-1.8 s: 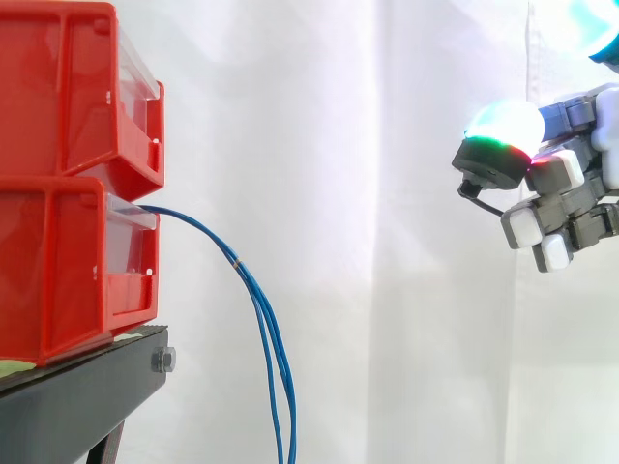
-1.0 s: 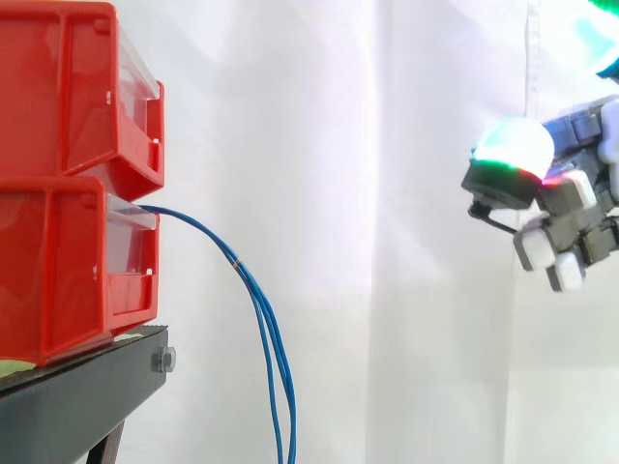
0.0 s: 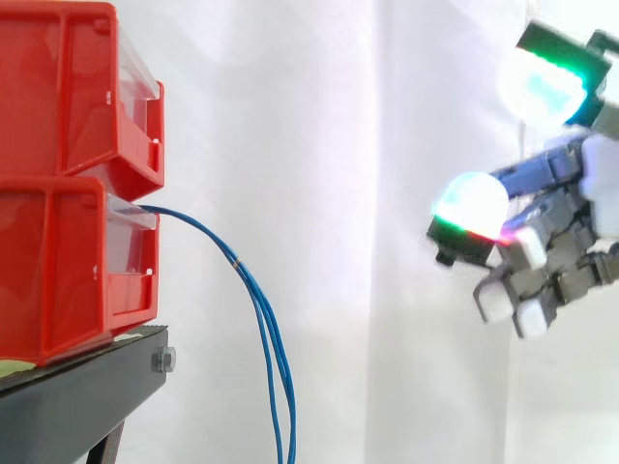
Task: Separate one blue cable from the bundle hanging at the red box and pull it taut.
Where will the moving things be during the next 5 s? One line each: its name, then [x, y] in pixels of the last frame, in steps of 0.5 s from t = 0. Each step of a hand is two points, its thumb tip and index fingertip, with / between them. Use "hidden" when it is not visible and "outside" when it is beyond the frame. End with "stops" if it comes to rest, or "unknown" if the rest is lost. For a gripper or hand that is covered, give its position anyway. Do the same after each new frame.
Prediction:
five-fingered robot hand: [510, 89]/[460, 186] [433, 172]/[389, 263] [356, 255]/[317, 340] [299, 276]/[256, 357] [285, 230]/[229, 309] [284, 230]/[224, 303] [279, 213]/[219, 283] [269, 247]/[210, 308] [263, 245]/[205, 304] [259, 226]/[199, 282] [253, 226]/[197, 271]

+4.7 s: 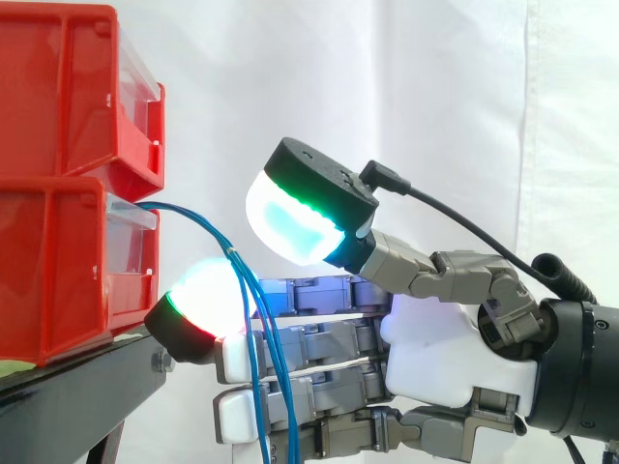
blue cable bundle: [258, 298] [262, 299] [266, 301] [274, 305] [287, 314] [320, 292] [333, 284] [338, 284] [338, 283] [356, 273] [357, 275]
five-fingered robot hand: [256, 220]/[196, 274] [251, 230]/[197, 269] [245, 240]/[197, 265] [245, 251]/[204, 269] [252, 265]/[221, 288] [270, 228]/[243, 260] [274, 220]/[248, 254] [275, 228]/[250, 254] [289, 218]/[254, 268] [303, 203]/[281, 253] [301, 218]/[284, 254]

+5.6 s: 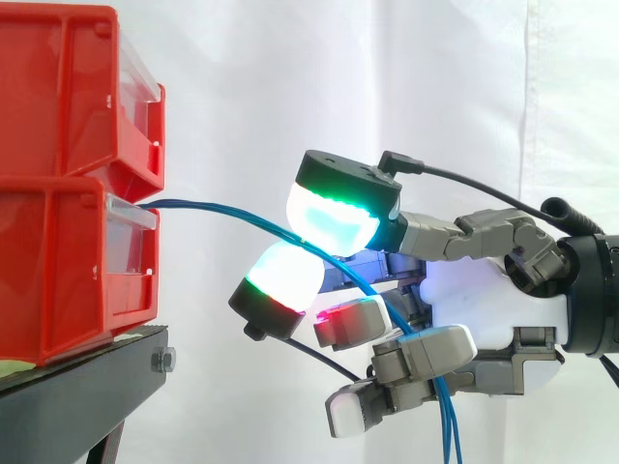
blue cable bundle: [355, 277] [364, 276] [367, 271] [368, 273] [370, 278] [369, 277] [360, 270] [342, 262] [349, 259] [356, 257] [356, 258]
five-fingered robot hand: [298, 223]/[284, 251] [308, 222]/[287, 252] [303, 211]/[284, 251] [302, 218]/[288, 245] [305, 227]/[293, 248] [309, 229]/[300, 249] [317, 229]/[302, 243] [327, 234]/[305, 235] [336, 239]/[305, 226] [337, 224]/[308, 224] [333, 218]/[309, 228]

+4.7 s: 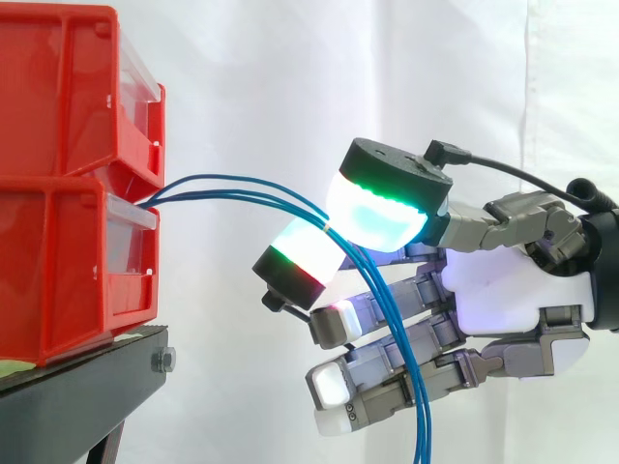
five-fingered robot hand: [336, 217]/[309, 225] [331, 219]/[309, 230] [328, 221]/[309, 233] [335, 230]/[309, 234] [350, 258]/[311, 236] [345, 243]/[312, 237] [340, 227]/[312, 238] [346, 229]/[315, 239] [353, 231]/[318, 241] [349, 229]/[319, 243] [340, 224]/[320, 244]

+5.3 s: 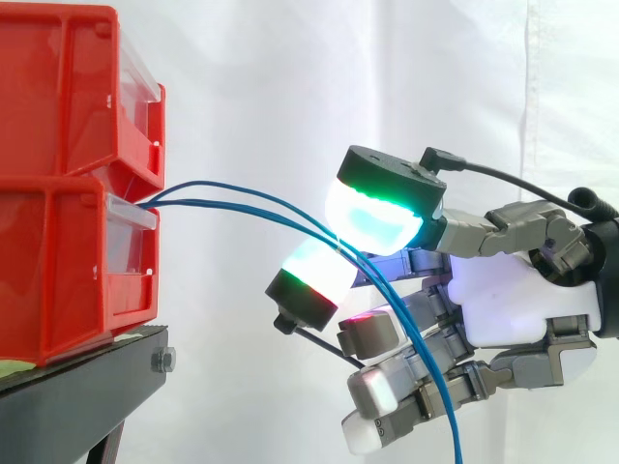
blue cable bundle: [365, 264] [382, 266] [373, 275] [373, 272] [375, 271] [395, 255] [410, 240] stops
five-fingered robot hand: [335, 221]/[320, 246] [335, 213]/[311, 249] [332, 231]/[309, 252] [332, 226]/[310, 256] [332, 224]/[310, 259] [346, 214]/[324, 234] [363, 198]/[335, 219] [364, 195]/[337, 219] [358, 190]/[338, 218] [352, 186]/[339, 218] [351, 190]/[341, 219]

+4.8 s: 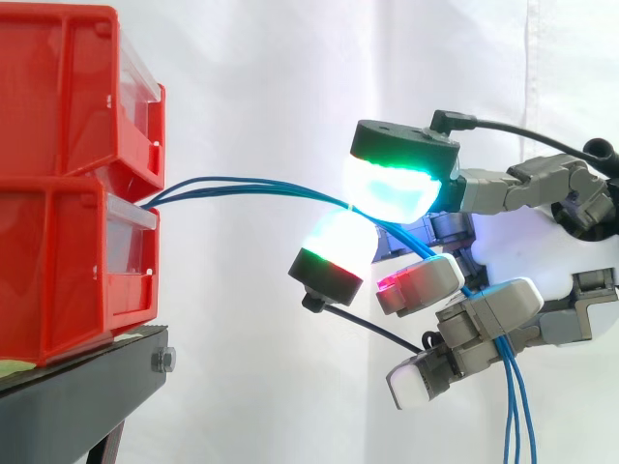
blue cable bundle: [410, 240] [409, 238] [409, 237] [407, 240] [408, 239] [410, 241] [413, 243] [411, 247] [409, 243] [425, 206] [434, 191]
five-fingered robot hand: [352, 195]/[340, 219] [351, 185]/[341, 219] [350, 182]/[341, 220] [352, 197]/[341, 221] [356, 196]/[342, 222] [355, 190]/[345, 225] [355, 183]/[347, 228] [357, 207]/[354, 231] [379, 224]/[359, 222] [418, 196]/[382, 197] [411, 168]/[395, 186]

